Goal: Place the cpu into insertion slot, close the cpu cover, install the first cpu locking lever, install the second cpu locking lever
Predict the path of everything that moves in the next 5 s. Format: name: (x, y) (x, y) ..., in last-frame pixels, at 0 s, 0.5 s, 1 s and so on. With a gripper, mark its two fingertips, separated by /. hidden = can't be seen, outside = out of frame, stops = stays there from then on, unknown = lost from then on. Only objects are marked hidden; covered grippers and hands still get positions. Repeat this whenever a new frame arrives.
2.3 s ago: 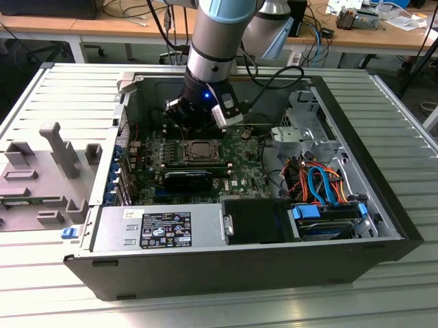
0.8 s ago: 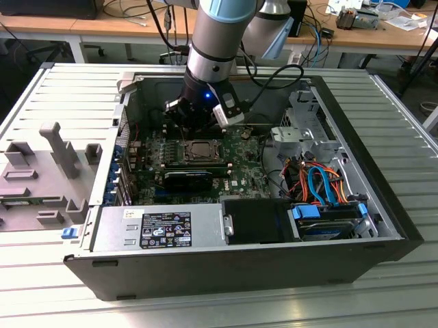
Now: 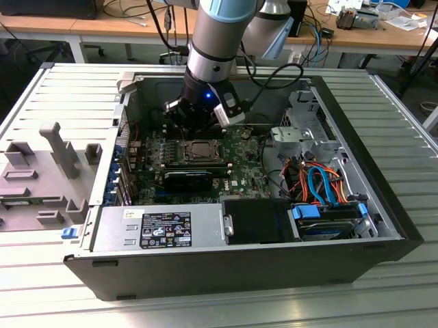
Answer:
gripper: (190, 139)/(189, 139) (189, 139)/(189, 139) (194, 140)/(193, 140) (199, 141)/(199, 141) (202, 141)/(202, 141) (202, 146)/(202, 146) (202, 146)/(202, 146) (201, 146)/(200, 146) (199, 143)/(198, 143) (194, 143)/(194, 143) (190, 143)/(190, 143)

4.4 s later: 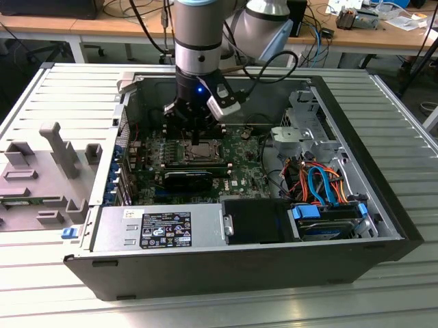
gripper: (195, 143)/(195, 143) (191, 143)/(190, 143) (187, 142)/(186, 142) (183, 141)/(182, 141) (175, 140)/(174, 140) (172, 136)/(171, 136) (171, 132)/(171, 132) (171, 127)/(171, 127) (171, 123)/(171, 123) stops

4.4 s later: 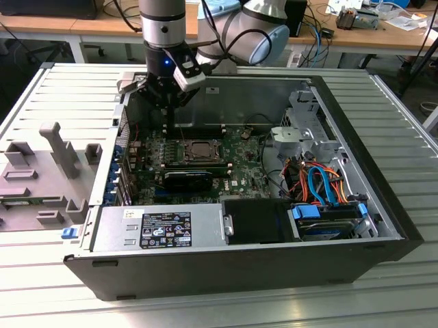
gripper: (171, 121)/(171, 121) (171, 121)/(171, 121) (173, 121)/(172, 121) (174, 121)/(174, 121) (175, 121)/(175, 121) (177, 121)/(177, 121) stops

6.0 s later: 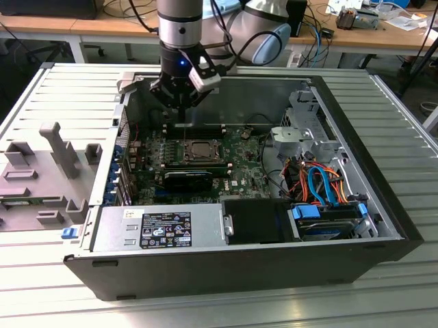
thin metal CPU locking lever: (185, 131) (193, 132) stops

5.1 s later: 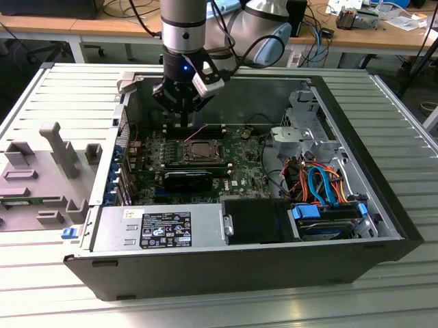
gripper: (184, 126)/(184, 126) (184, 127)/(184, 127) (184, 127)/(184, 127) (184, 128)/(184, 128) (184, 125)/(184, 125) (184, 126)/(184, 126) (184, 127)/(184, 127) (184, 127)/(184, 127) (185, 129)/(184, 129) (186, 131)/(185, 131) (187, 135)/(187, 135)

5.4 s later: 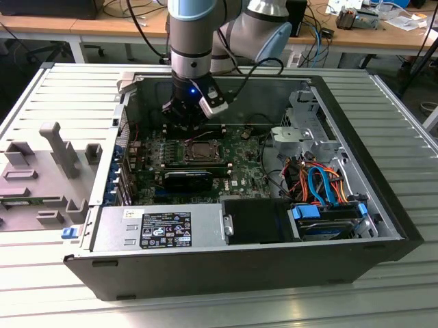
gripper: (191, 137)/(191, 137) (195, 138)/(195, 138) (200, 139)/(200, 139) (202, 139)/(202, 139) (203, 139)/(203, 139) (203, 140)/(203, 140) (206, 141)/(205, 141) (208, 141)/(208, 141) stops

